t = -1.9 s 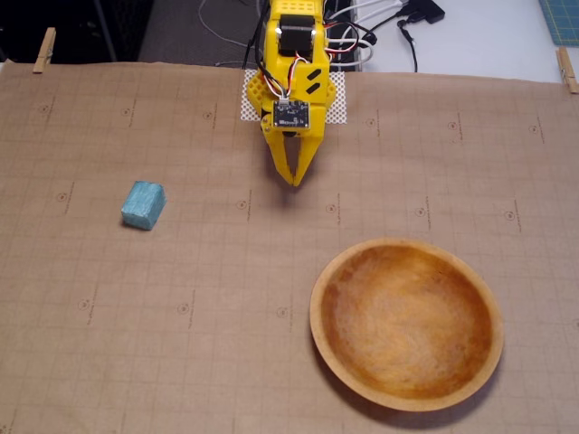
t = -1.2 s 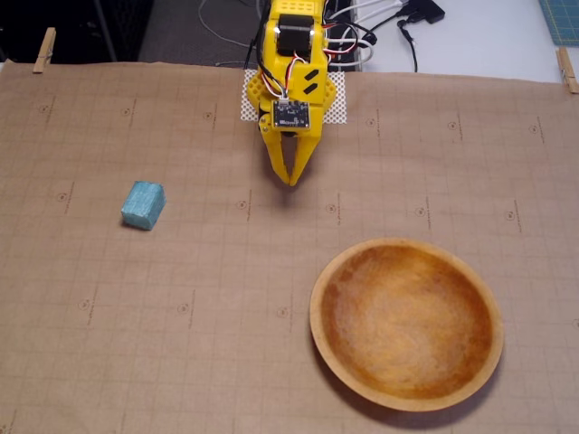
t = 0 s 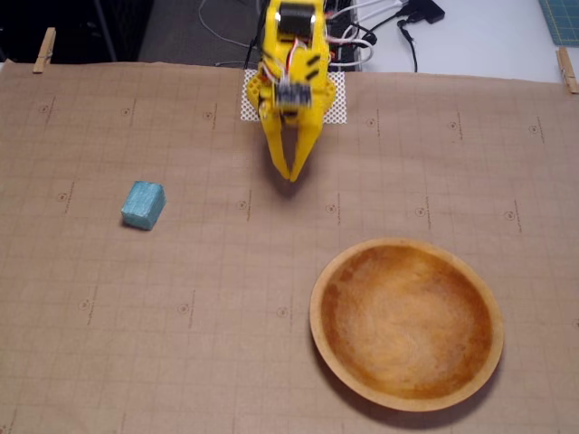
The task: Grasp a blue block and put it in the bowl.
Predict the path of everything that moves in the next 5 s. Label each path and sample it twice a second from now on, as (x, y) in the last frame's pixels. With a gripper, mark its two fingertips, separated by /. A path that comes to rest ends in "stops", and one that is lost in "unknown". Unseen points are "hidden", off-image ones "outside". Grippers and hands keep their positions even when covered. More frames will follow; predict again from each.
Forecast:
gripper: (290, 179)/(290, 179) (293, 136)/(293, 136) (271, 153)/(271, 153) (199, 177)/(199, 177) (183, 177)/(116, 148) (151, 159)/(78, 112) (159, 175)/(92, 130) (161, 196)/(87, 157) (157, 222)/(78, 194) (175, 211)/(98, 187) (184, 216)/(110, 197)

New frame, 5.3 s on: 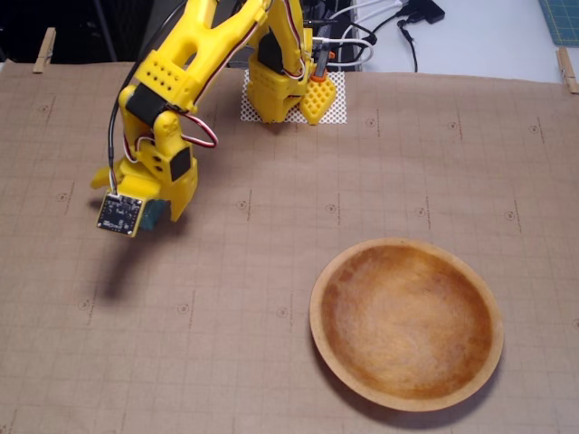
blue block: (144, 205) (144, 205) (144, 205) (145, 206) (146, 208) (148, 208) (153, 192) (181, 162) (236, 154) (298, 171) (363, 203)
gripper: (172, 217)/(100, 195) (169, 213)/(99, 189) (163, 208)/(97, 184) (164, 212)/(129, 201) (165, 214)/(140, 206) (164, 213)/(147, 208) (166, 206)/(148, 200) (192, 172)/(170, 164) (254, 171)/(230, 166) (314, 188)/(287, 188) (373, 223)/(348, 227)

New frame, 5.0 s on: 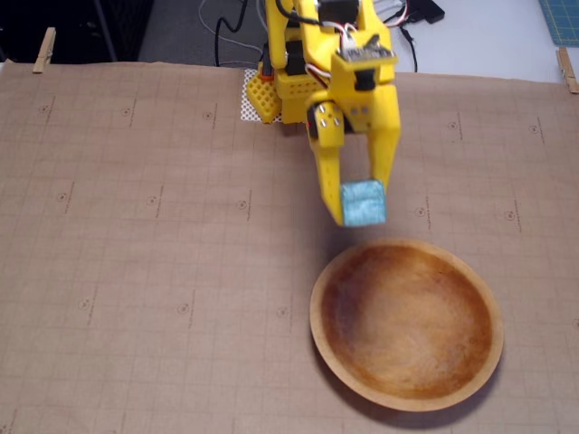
blue block: (363, 203) (378, 269) (387, 303) (412, 317) (403, 337) stops
gripper: (373, 223)/(348, 227) (384, 286)/(361, 290) (393, 316)/(371, 321) (422, 328)/(403, 335) (427, 334)/(370, 353) (429, 310)/(357, 335) (422, 248)/(345, 273) (340, 189)/(323, 191) (315, 187)/(315, 187) (311, 186)/(311, 186) (295, 200)/(295, 200)

